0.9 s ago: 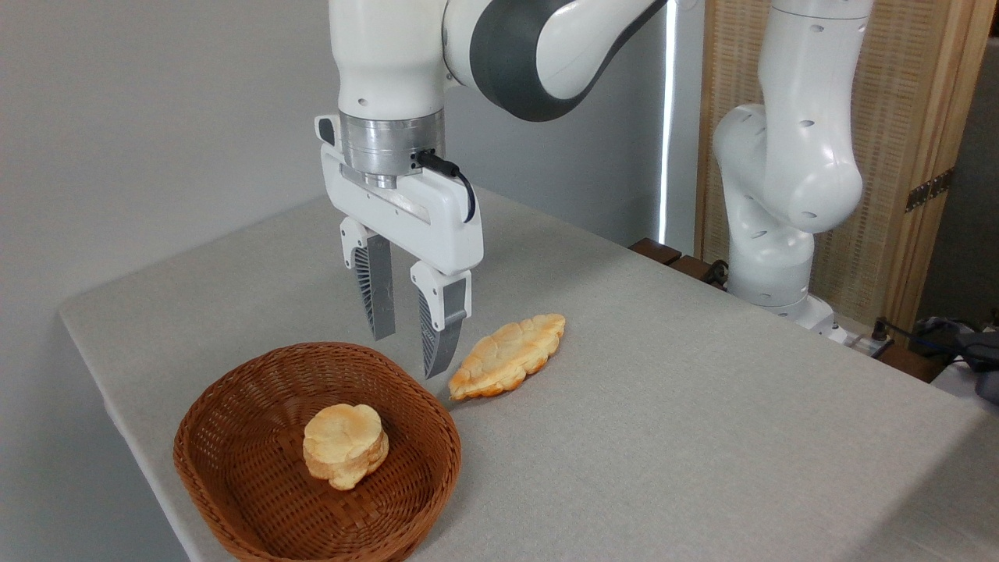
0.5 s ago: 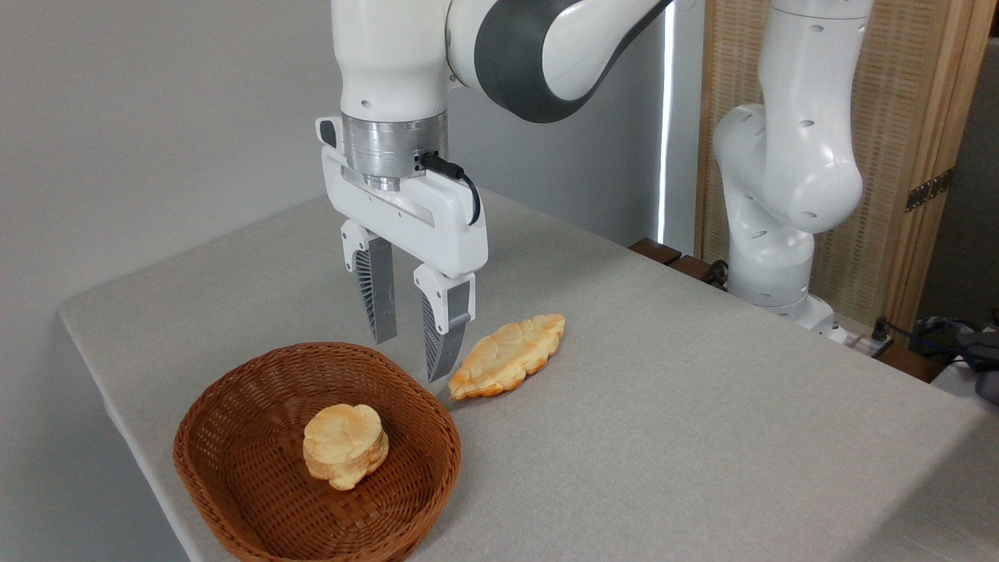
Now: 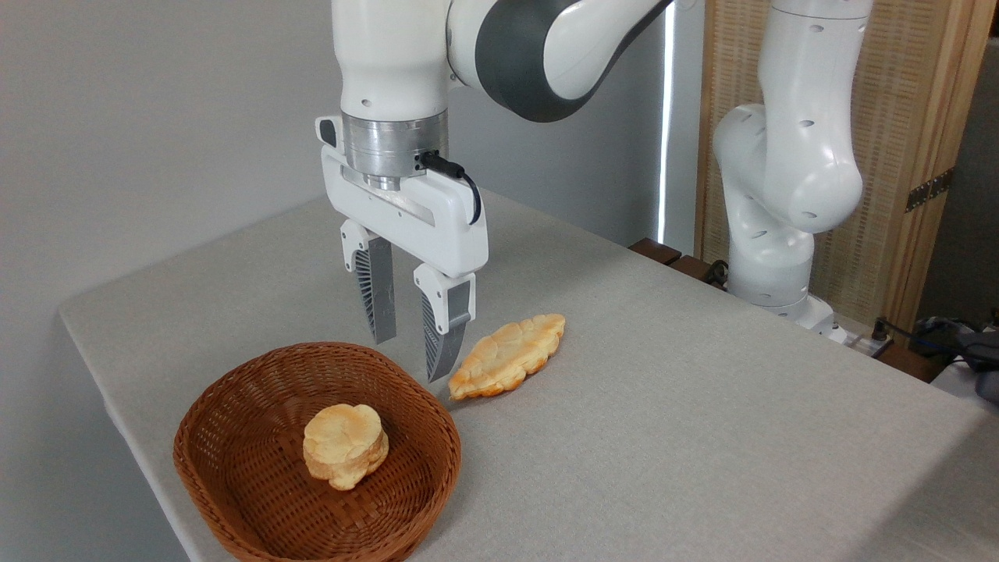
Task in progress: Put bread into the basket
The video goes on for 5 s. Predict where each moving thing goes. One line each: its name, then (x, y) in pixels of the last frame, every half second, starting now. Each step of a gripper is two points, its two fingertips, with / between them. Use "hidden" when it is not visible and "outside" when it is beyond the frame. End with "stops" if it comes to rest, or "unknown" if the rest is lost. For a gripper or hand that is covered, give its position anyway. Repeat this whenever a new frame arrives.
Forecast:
robot gripper: (386, 340)/(437, 379) (386, 340)/(437, 379) (386, 340)/(437, 379) (386, 340)/(437, 379) (389, 340)/(442, 378) (403, 338)/(456, 376) (432, 332)/(486, 370) (459, 328)/(512, 364) (465, 331)/(520, 365) (475, 347)/(528, 378) (476, 348)/(528, 380)

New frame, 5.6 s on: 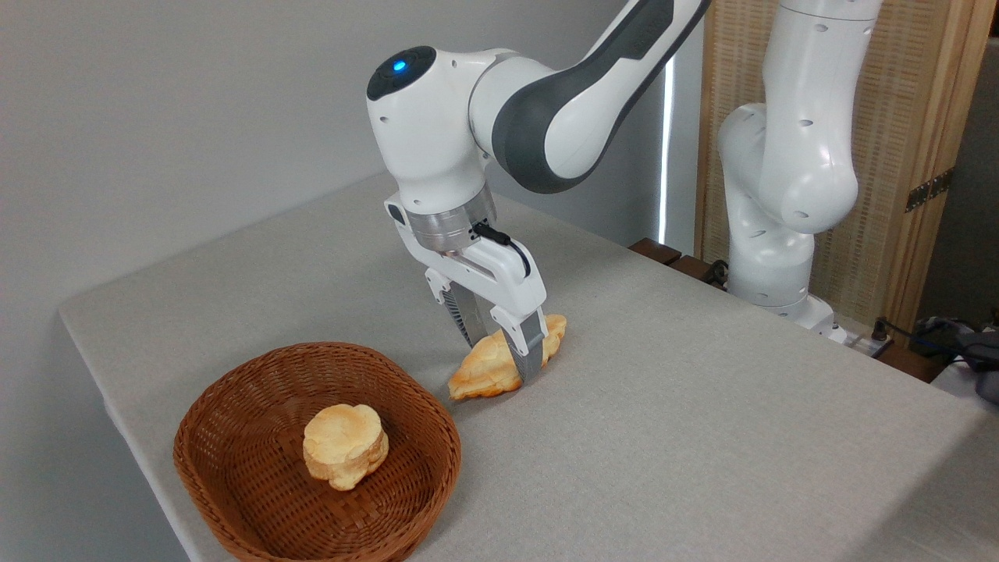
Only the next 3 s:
long golden bread roll: (507, 357) (509, 359) (484, 328) (384, 322) (298, 356) (294, 425) (256, 432)
robot gripper: (478, 350)/(529, 382) (484, 351)/(518, 373) (462, 318)/(495, 340) (367, 310)/(398, 335) (284, 339)/(317, 372) (278, 368)/(331, 412) (292, 359)/(350, 403)

